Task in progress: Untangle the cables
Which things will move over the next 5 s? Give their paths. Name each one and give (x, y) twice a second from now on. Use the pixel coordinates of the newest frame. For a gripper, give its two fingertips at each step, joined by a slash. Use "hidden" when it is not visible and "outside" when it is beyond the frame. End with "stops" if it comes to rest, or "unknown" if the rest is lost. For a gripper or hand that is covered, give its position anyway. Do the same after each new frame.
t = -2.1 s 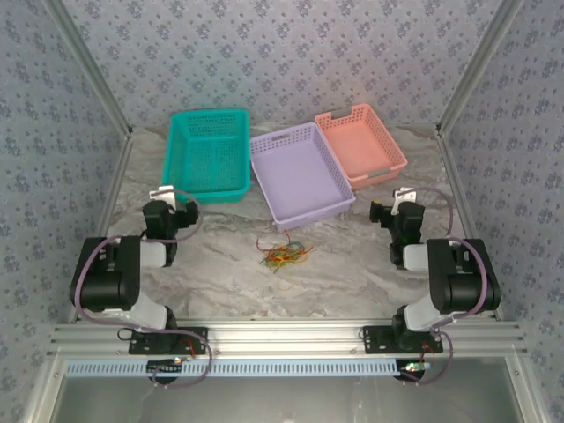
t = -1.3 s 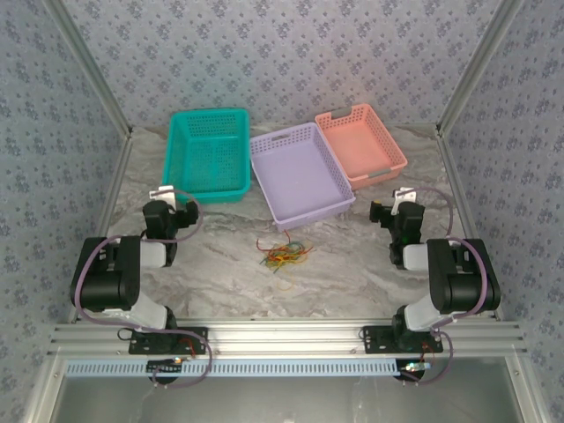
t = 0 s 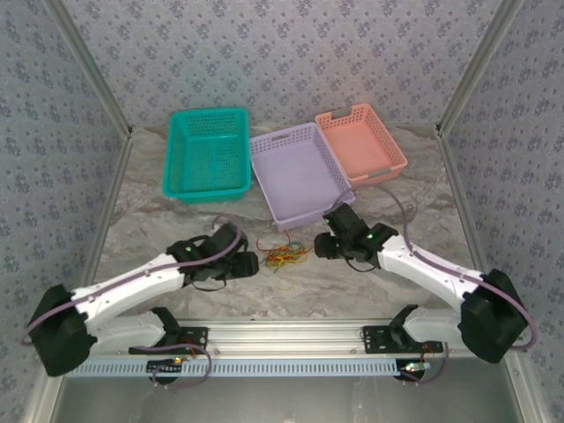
red cable: (276, 248) (278, 247) (281, 246) (284, 246) (286, 247) (291, 249) (297, 249) (299, 247) (300, 245) (300, 242) (301, 240)
red cable: (291, 249) (291, 248) (293, 247) (296, 246) (296, 246) (296, 251) (301, 254) (304, 251) (306, 250) (310, 245) (315, 240)
green cable: (284, 255) (284, 254) (286, 251) (289, 249) (291, 249) (295, 252) (301, 254) (304, 252) (305, 250) (309, 248) (316, 244)
long yellow cable: (284, 262) (284, 261) (284, 258) (288, 256) (289, 257) (292, 260) (297, 262) (299, 260) (300, 259) (300, 256) (298, 253)
yellow-orange cable: (288, 256) (288, 254) (289, 251) (292, 250) (294, 251) (297, 256) (303, 259) (306, 255) (308, 254) (312, 251) (320, 247)
thin black cable: (284, 253) (284, 253) (285, 251) (288, 250) (290, 250) (293, 254) (298, 257) (300, 255) (302, 253) (297, 253) (289, 252)
robot's left gripper: (234, 268)/(253, 264) (256, 261)/(275, 257) (252, 252)/(272, 244) (260, 259)/(278, 253) (270, 257)/(279, 254) (258, 257)/(275, 248) (276, 274)/(292, 265) (292, 262)/(293, 261) (284, 261)/(284, 261) (283, 260)/(283, 260) (255, 252)/(255, 252)
robot's right gripper: (319, 246)/(331, 246) (293, 250)/(303, 252) (300, 259)/(300, 259) (301, 253)/(320, 257) (306, 246)/(315, 249) (309, 256)/(310, 256) (313, 253)/(314, 253) (316, 259)/(316, 260) (319, 251)/(336, 258) (313, 249)/(314, 249) (334, 237)/(336, 237)

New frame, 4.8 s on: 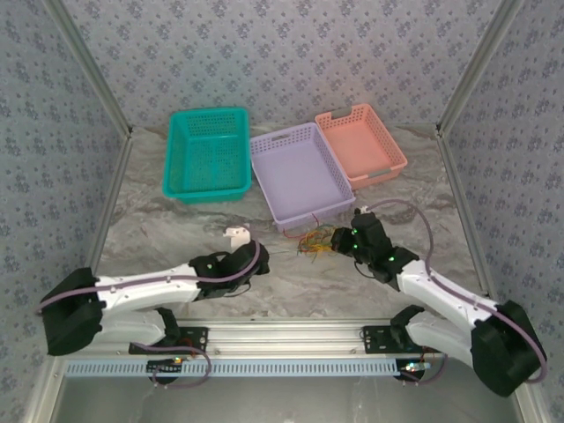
red cable: (304, 236) (297, 245) (313, 239) (340, 249) (340, 235) (338, 237) (328, 244) (305, 234) (275, 226) (260, 235) (251, 234)
red cable: (317, 236) (311, 245) (328, 239) (354, 246) (352, 235) (350, 236) (340, 240) (315, 228) (284, 218) (269, 224) (264, 223)
green cable: (317, 241) (315, 249) (330, 239) (352, 248) (351, 237) (349, 239) (338, 244) (314, 233) (283, 222) (267, 226) (260, 221)
long yellow cable: (300, 251) (293, 255) (275, 252) (247, 259) (242, 211) (232, 200) (231, 220) (244, 239) (246, 250) (243, 254) (241, 256)
yellow-orange cable: (320, 245) (319, 250) (336, 247) (363, 249) (362, 243) (358, 242) (344, 241) (319, 230) (288, 217) (271, 219) (267, 220)
thin black cable: (293, 251) (284, 253) (260, 249) (225, 256) (210, 223) (207, 215) (218, 228) (230, 234) (234, 237) (230, 243) (228, 243)
robot's left gripper: (261, 252)/(261, 252) (251, 253)/(251, 253) (216, 255)/(216, 255) (170, 254)/(170, 254) (179, 206)/(179, 206) (176, 146)/(176, 146) (212, 207)/(212, 207) (232, 199)/(250, 193) (254, 212)/(272, 197) (257, 219)/(270, 199) (260, 217)/(268, 200)
robot's right gripper: (335, 235)/(336, 236) (334, 238)/(335, 239) (357, 237)/(358, 238) (383, 237)/(384, 238) (384, 237)/(385, 238) (383, 235)/(384, 236) (354, 221)/(354, 222) (333, 209)/(334, 209) (286, 194)/(287, 193) (268, 202)/(269, 202) (264, 195)/(265, 194)

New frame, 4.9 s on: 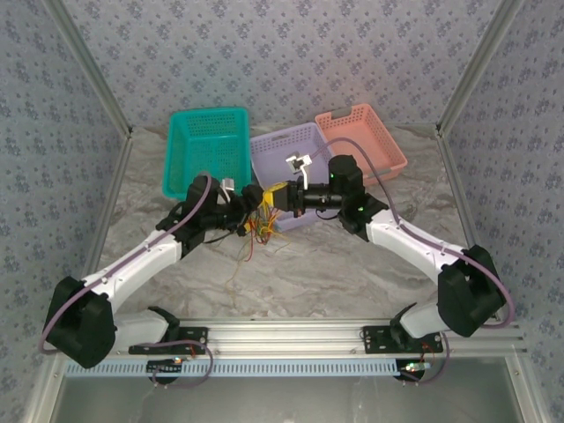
red cable: (253, 236) (243, 227) (233, 218) (228, 211) (228, 212) (235, 237) (236, 245) (236, 253) (237, 255) (239, 250) (254, 235)
red cable: (264, 224) (265, 219) (266, 214) (283, 219) (307, 231) (315, 242) (315, 248) (314, 255) (315, 259) (319, 257) (326, 256)
green cable: (261, 222) (254, 217) (248, 212) (239, 203) (233, 198) (244, 222) (242, 232) (241, 242) (241, 246) (244, 241) (261, 223)
long yellow cable: (241, 256) (241, 256) (241, 256) (243, 257) (244, 259) (244, 260) (244, 264) (244, 267) (244, 270) (244, 270) (249, 266)
yellow-orange cable: (267, 220) (267, 218) (268, 217) (285, 225) (310, 240) (319, 247) (316, 251) (314, 255) (315, 257) (319, 256) (326, 253)
purple basket: (301, 176) (301, 176) (301, 176) (301, 176) (301, 176) (301, 175) (296, 170) (292, 164) stops
robot's left gripper: (259, 218)/(269, 198) (239, 198)/(240, 197) (226, 183)/(227, 182) (209, 179)/(209, 177) (215, 174)/(215, 172) (231, 198)/(232, 197) (238, 241)/(239, 240) (229, 233)/(230, 232) (227, 226)/(228, 226) (230, 219)/(231, 218) (243, 190)/(245, 189)
robot's right gripper: (264, 196)/(265, 195) (275, 194)/(276, 193) (283, 223)/(284, 222) (334, 221)/(335, 222) (341, 237)/(342, 238) (356, 245)/(357, 245) (340, 239)/(351, 242) (290, 214)/(298, 214) (287, 231)/(302, 230) (279, 257)/(292, 256) (329, 227)/(330, 227)

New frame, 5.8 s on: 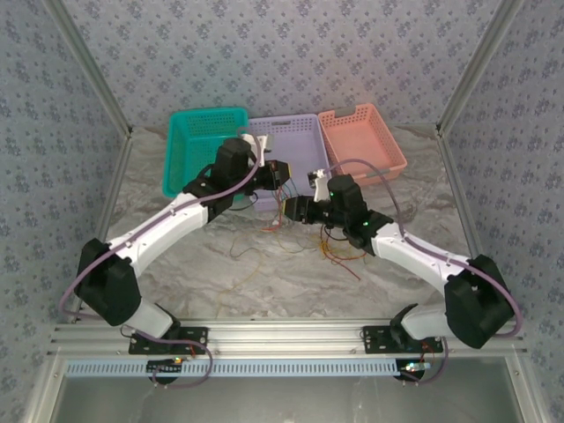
red cable: (278, 211) (289, 194) (302, 198) (305, 213) (305, 218) (300, 218) (295, 217) (293, 213) (295, 212) (287, 222) (274, 239)
green cable: (287, 196) (304, 184) (314, 189) (317, 204) (318, 211) (312, 208) (308, 210) (315, 211) (318, 197) (336, 201) (364, 210)
long yellow cable: (256, 260) (256, 260) (256, 260) (254, 235) (254, 229) stops
thin black cable: (244, 248) (244, 248) (244, 248) (234, 231) (231, 227) stops
robot's left gripper: (289, 170)/(290, 170) (257, 179)/(275, 176) (247, 276)/(258, 275) (238, 246)/(243, 245) (249, 216)/(263, 214) (276, 227)/(288, 229) (286, 223)/(298, 225) (277, 220)/(277, 220) (257, 223)/(257, 223) (240, 235)/(240, 235) (245, 237)/(245, 237)
robot's right gripper: (283, 205)/(291, 205) (310, 202)/(311, 202) (321, 208)/(321, 208) (323, 222)/(323, 222) (321, 228)/(321, 228) (315, 224)/(316, 224) (311, 229)/(312, 229) (326, 223)/(327, 224) (333, 213)/(334, 213) (356, 211)/(357, 212) (358, 221)/(363, 224)

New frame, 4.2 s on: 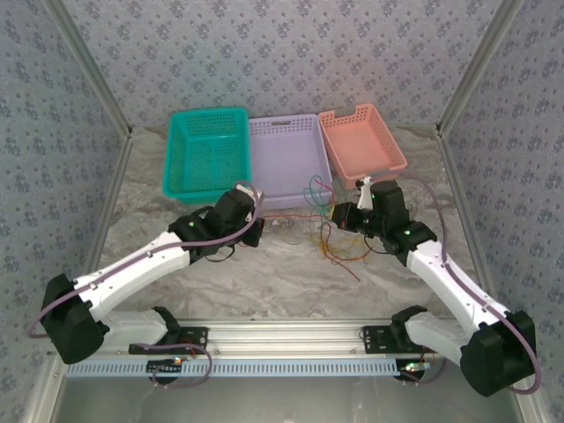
red cable: (295, 212) (282, 229) (275, 234) (277, 227) (268, 217) (243, 188) (217, 158) (214, 155) (216, 158) (218, 161) (219, 162)
green cable: (319, 196) (347, 204) (363, 214) (361, 221) stops
robot's left gripper: (257, 223)/(257, 223) (242, 244)/(242, 244) (247, 223)/(247, 223) (246, 228)/(246, 228) (246, 232)/(246, 232) (260, 246)/(260, 246) (199, 178)/(199, 178) (201, 164)/(201, 164) (198, 170)/(205, 161) (191, 149)/(202, 141) (260, 247)/(270, 245)
robot's right gripper: (334, 212)/(334, 212) (354, 212)/(355, 213) (358, 226)/(369, 234) (331, 221)/(348, 222) (316, 214)/(317, 214) (320, 164)/(328, 167) (334, 173)/(350, 177) (311, 203)/(328, 203) (274, 182)/(292, 176) (306, 212)/(323, 210) (346, 241)/(360, 246)

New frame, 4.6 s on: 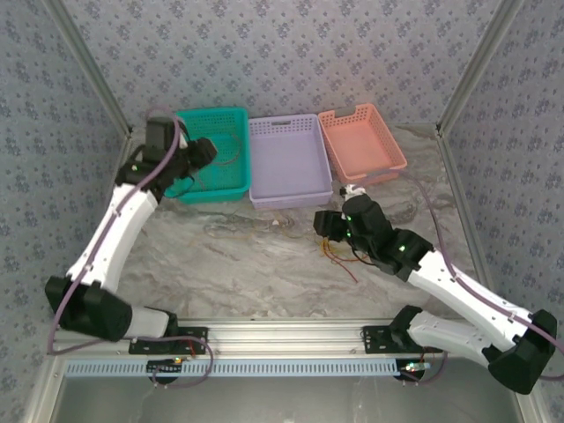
red cable: (337, 253) (337, 253) (337, 253) (337, 253) (337, 253) (316, 245) (282, 232) (263, 225) (267, 228) (271, 234) (325, 225)
green cable: (361, 222) (361, 222) (361, 222) hidden hidden hidden hidden (333, 226) hidden hidden (333, 226)
long yellow cable: (254, 229) (254, 229) (254, 229) (254, 229) (254, 229) (252, 229) (249, 229) (244, 238) (242, 246) (242, 247) (248, 218)
yellow-orange cable: (338, 248) (338, 248) (338, 248) (338, 248) (338, 248) (317, 242) (283, 234) (264, 231) (266, 235) (267, 237) (277, 208)
thin black cable: (231, 227) (231, 227) (231, 227) (231, 227) (231, 227) (231, 227) (231, 227) (234, 231) (239, 235) (240, 236) (236, 225)
robot's left gripper: (199, 157)/(211, 150) (267, 254)/(277, 254) (290, 243)/(304, 242) (299, 233)/(313, 240) (305, 229)/(306, 230) (293, 204)/(293, 204) (241, 168)/(241, 168) (248, 184)/(248, 184) (259, 191)/(259, 191) (258, 193)/(258, 193) (202, 174)/(202, 174)
robot's right gripper: (318, 216)/(334, 216) (348, 241)/(363, 246) (352, 220)/(368, 226) (340, 227)/(355, 232) (333, 228)/(348, 234) (342, 236)/(346, 238) (345, 236)/(346, 236) (330, 220)/(343, 226) (287, 201)/(298, 221) (283, 205)/(284, 206) (367, 211)/(367, 212)

